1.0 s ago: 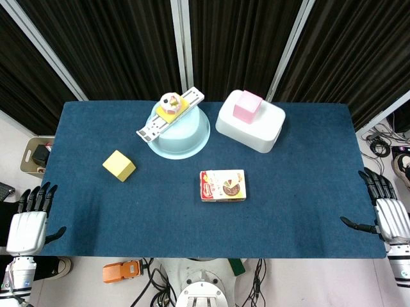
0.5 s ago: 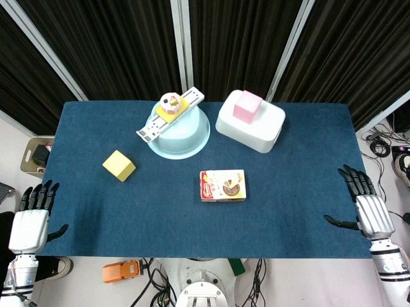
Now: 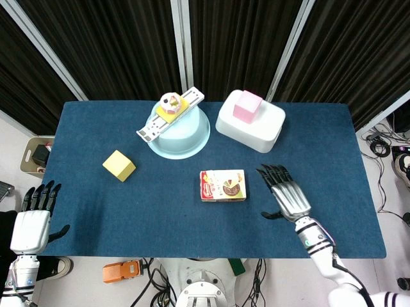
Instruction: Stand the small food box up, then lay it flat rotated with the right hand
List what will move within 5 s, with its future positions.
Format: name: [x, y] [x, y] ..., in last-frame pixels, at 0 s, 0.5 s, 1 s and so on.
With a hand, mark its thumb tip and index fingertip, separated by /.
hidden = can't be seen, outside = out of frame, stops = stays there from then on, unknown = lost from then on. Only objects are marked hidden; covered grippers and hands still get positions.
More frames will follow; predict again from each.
small printed food box: [223, 185] [223, 185] [223, 185] [222, 180] [227, 173] [234, 179] [238, 182] [238, 183] [238, 183] [238, 183] [233, 183]
left robot hand: [70, 225]/[61, 184] [66, 226]/[56, 185] [63, 228]/[54, 186] [64, 228]/[54, 186] [69, 226]/[61, 184] [70, 225]/[62, 183] [70, 223]/[62, 182] [71, 223]/[64, 182] [71, 224]/[63, 182] [76, 224]/[71, 183] [85, 225]/[82, 184]
right robot hand: [261, 214]/[257, 169] [213, 209]/[206, 168] [211, 201]/[204, 164] [211, 194]/[209, 161] [218, 186]/[227, 151] [231, 191]/[241, 156] [240, 200]/[246, 155] [250, 206]/[251, 157] [252, 202]/[246, 154] [242, 200]/[233, 160] [230, 195]/[226, 165]

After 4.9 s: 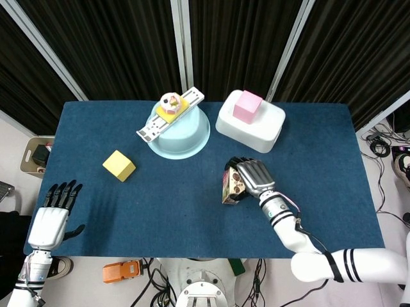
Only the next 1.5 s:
small printed food box: [234, 184] [220, 176] [221, 181] [224, 188]
right robot hand: [231, 196]/[225, 166] [227, 188]/[227, 159] [230, 192]/[230, 161] [243, 201]/[244, 160]

